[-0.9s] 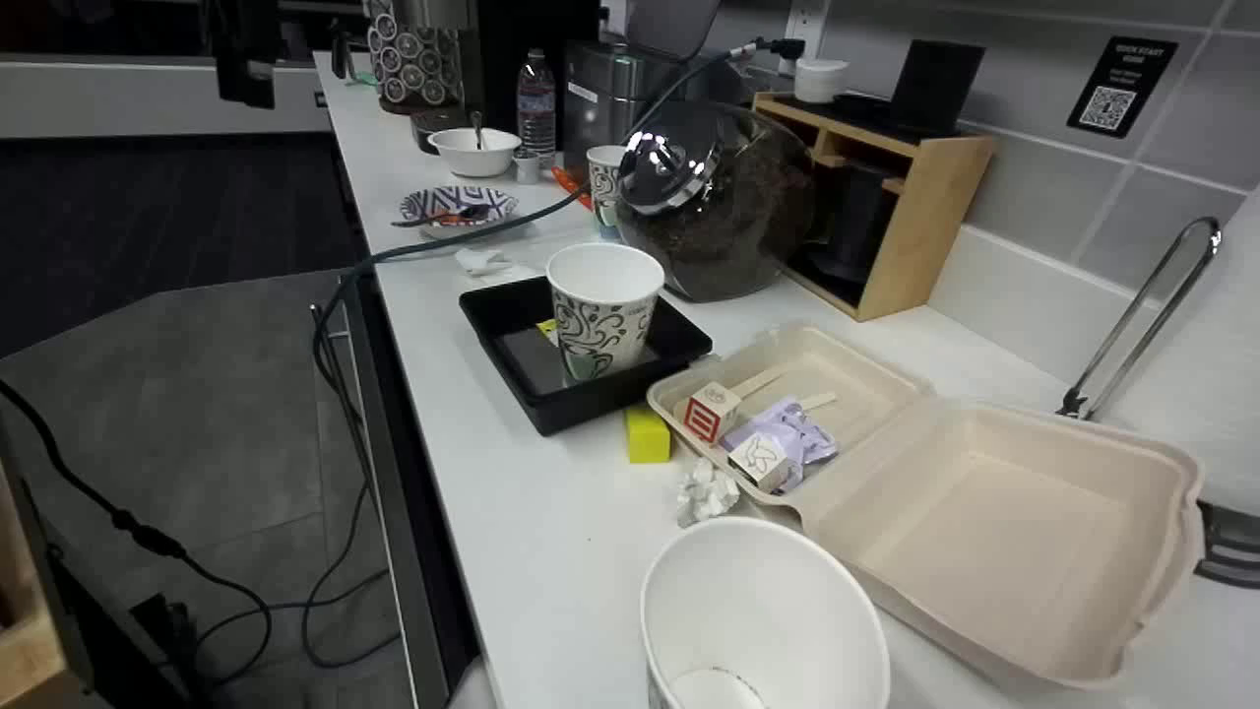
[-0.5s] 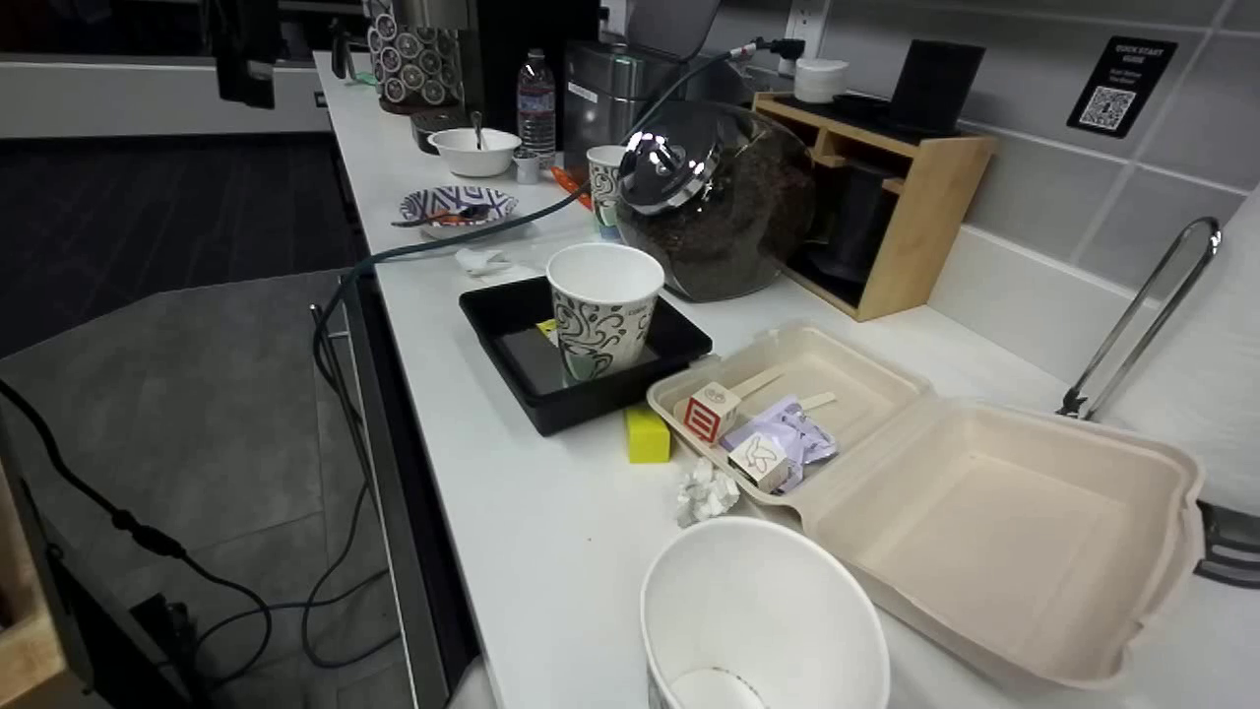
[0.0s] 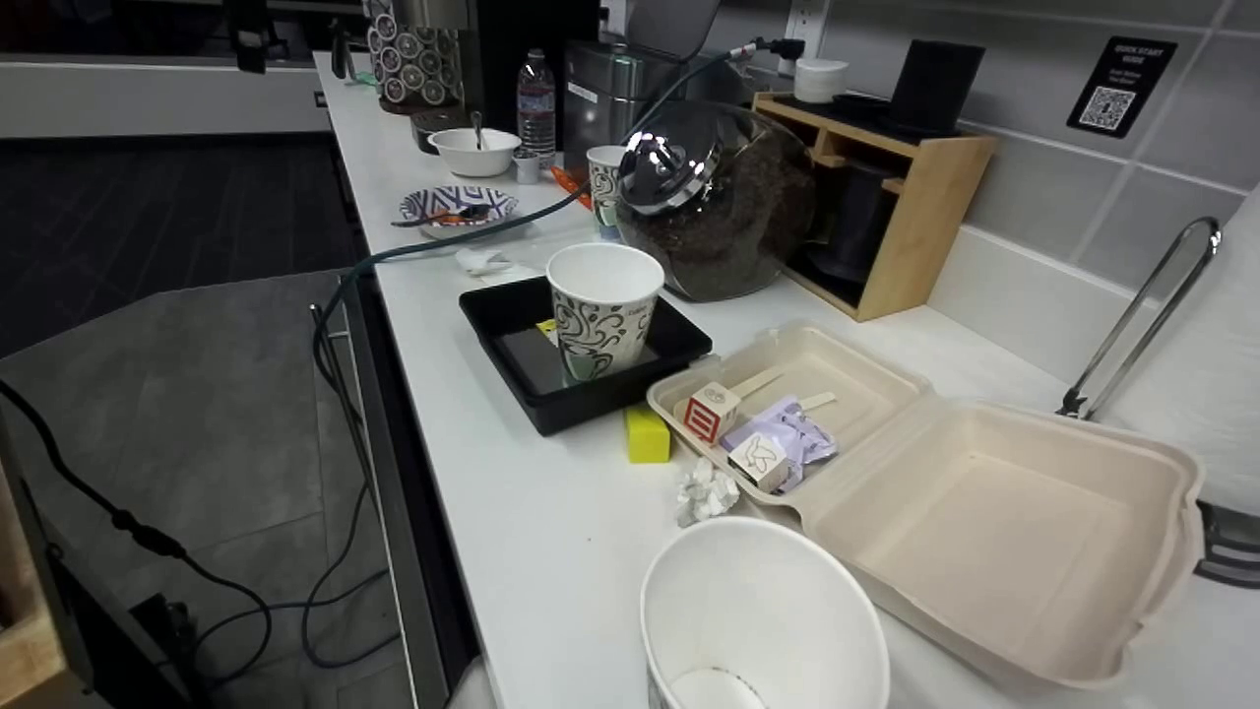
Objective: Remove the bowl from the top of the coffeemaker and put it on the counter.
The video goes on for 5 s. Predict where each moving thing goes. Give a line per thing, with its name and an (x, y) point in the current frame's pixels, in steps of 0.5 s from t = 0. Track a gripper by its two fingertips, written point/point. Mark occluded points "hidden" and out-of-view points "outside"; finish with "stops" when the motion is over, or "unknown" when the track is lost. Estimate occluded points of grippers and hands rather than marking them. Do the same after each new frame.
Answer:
gripper: (255, 73)/(245, 56) outside outside outside outside outside outside outside outside outside outside

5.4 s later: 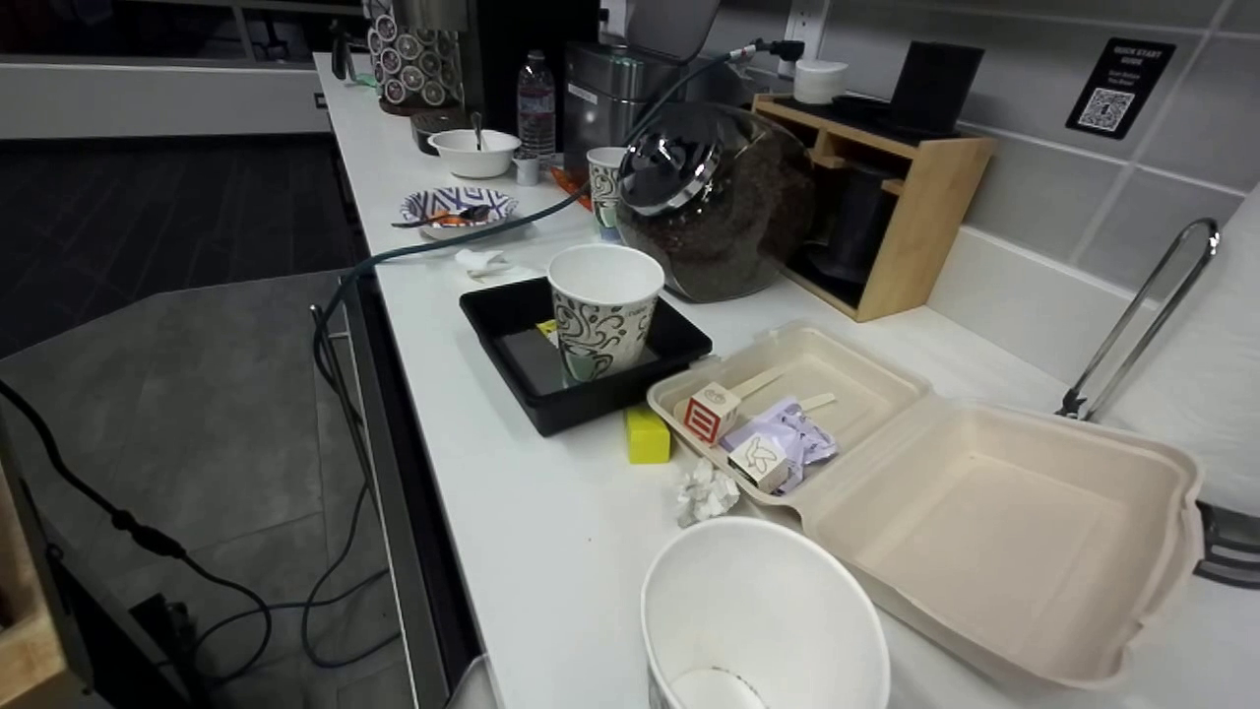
patterned paper bowl: hidden hidden hidden hidden (447, 18) (454, 62) (422, 113) (373, 134) (378, 144) (396, 157) (408, 168)
gripper: outside outside outside outside outside (436, 20)/(436, 18) (405, 110)/(406, 109) (364, 116)/(364, 115) (369, 129)/(369, 128) (389, 143)/(390, 142) (418, 179)/(419, 178)

